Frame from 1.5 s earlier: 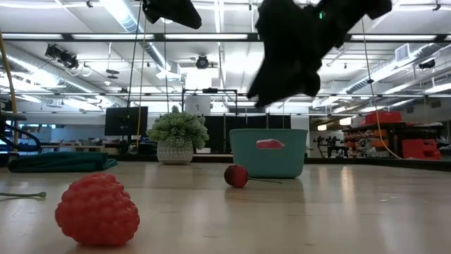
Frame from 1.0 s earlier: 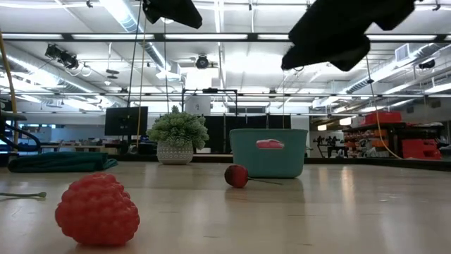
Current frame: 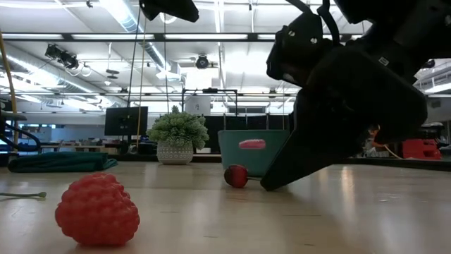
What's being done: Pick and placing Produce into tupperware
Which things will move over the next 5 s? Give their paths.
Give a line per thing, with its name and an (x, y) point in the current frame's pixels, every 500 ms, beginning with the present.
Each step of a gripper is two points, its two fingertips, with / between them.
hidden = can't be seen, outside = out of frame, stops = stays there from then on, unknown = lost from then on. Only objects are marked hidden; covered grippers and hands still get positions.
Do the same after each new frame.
dark red cherry with stem: (237, 176) hidden hidden hidden (258, 99) (256, 122) hidden hidden hidden hidden hidden
red cherry with green stem: (21, 195) (21, 195) (21, 195) (21, 195) (21, 195) (21, 195) (20, 196) (20, 196) (45, 184) (70, 172) (109, 154)
robot's left gripper: (198, 18)/(198, 15) (128, 24)/(128, 21) (61, 62)/(55, 58) outside outside outside outside outside outside outside (126, 163)/(128, 160)
robot's right gripper: (264, 188)/(265, 183) (264, 186)/(264, 185) (243, 92)/(243, 92) (278, 23)/(278, 23) (270, 107)/(270, 107) (267, 122)/(268, 122) (264, 122)/(266, 122) (257, 119)/(261, 120) (269, 82)/(266, 93) outside outside

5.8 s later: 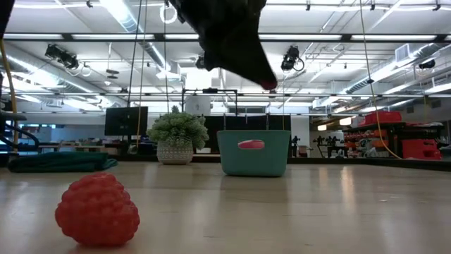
red cherry with green stem: (268, 83) (239, 120) hidden hidden hidden hidden hidden hidden hidden hidden hidden
red raspberry: (97, 210) (97, 210) (97, 210) (97, 210) (97, 210) (93, 212) (88, 214) (133, 165) (207, 75) (246, 47) hidden
robot's left gripper: (270, 82)/(273, 79) (237, 124)/(241, 123) (239, 122)/(245, 120) (233, 90)/(237, 80) (163, 15)/(160, 8) outside outside outside outside stops
robot's right gripper: outside outside outside (371, 6)/(355, 26) (245, 102)/(228, 118) (93, 184)/(111, 167) outside/(122, 224) (119, 245)/(127, 231) (215, 64)/(217, 64) (243, 86)/(249, 86) (270, 140)/(275, 138)

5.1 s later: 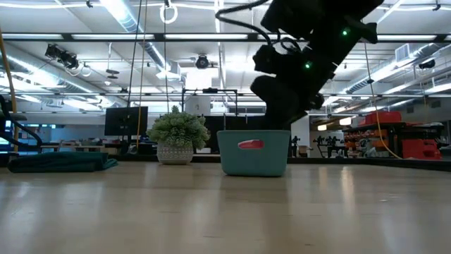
robot's left gripper: outside outside outside outside outside outside outside outside outside outside (103, 0)/outside
robot's right gripper: (263, 137)/(269, 135) (255, 134)/(264, 132) (255, 115)/(260, 114) outside outside outside outside outside outside outside outside/(366, 17)

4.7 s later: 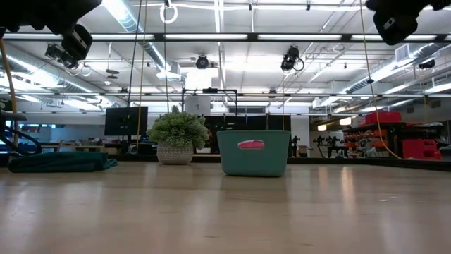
robot's left gripper: outside (102, 4)/outside outside (95, 1)/outside (96, 10)/(92, 5) outside outside (94, 18)/(90, 13) (94, 26)/(90, 21) (94, 45)/(90, 41) (95, 43)/(90, 39)
robot's right gripper: outside/(367, 1) outside/(366, 12) outside outside outside outside outside/(385, 15) (398, 24)/(381, 40) (395, 44)/(379, 58) (406, 45)/(386, 59) (406, 48)/(386, 59)

